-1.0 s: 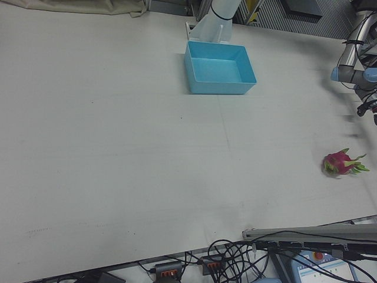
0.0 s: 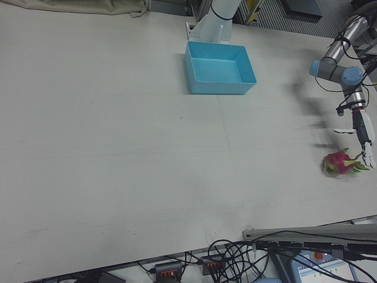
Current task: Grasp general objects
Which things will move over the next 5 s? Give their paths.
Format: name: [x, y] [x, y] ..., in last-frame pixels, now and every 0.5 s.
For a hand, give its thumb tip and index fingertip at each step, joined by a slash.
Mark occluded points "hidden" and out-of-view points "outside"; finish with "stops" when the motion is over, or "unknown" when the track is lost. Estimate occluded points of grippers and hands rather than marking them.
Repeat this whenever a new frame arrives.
five-fingered robot hand: [334, 130]/[368, 166] [329, 134]/[367, 168] [325, 137]/[363, 171] [320, 140]/[358, 173] [317, 143]/[355, 176] [317, 147]/[354, 178] [320, 151]/[353, 176] [323, 155]/[352, 175] [327, 158]/[350, 174] [333, 158]/[344, 174] [342, 155]/[351, 169]

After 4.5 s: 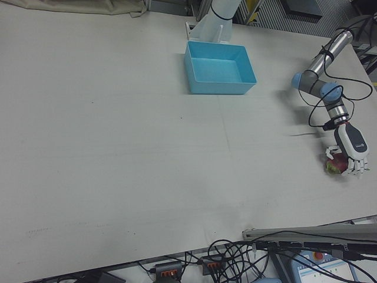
pink dragon fruit: [342, 163] [346, 157] [350, 152] [351, 145] [335, 134] [318, 123] [294, 107] [269, 92] [245, 71] [230, 66] [221, 69]
five-fingered robot hand: [332, 159]/[343, 175] [341, 155]/[350, 170] [350, 152]/[356, 165] [355, 146]/[358, 159] [339, 133]/[335, 148] [324, 120]/[312, 137] [297, 102]/[285, 119] [269, 84]/[258, 102] [245, 59]/[234, 79] [238, 45]/[220, 70] [237, 36]/[210, 67]

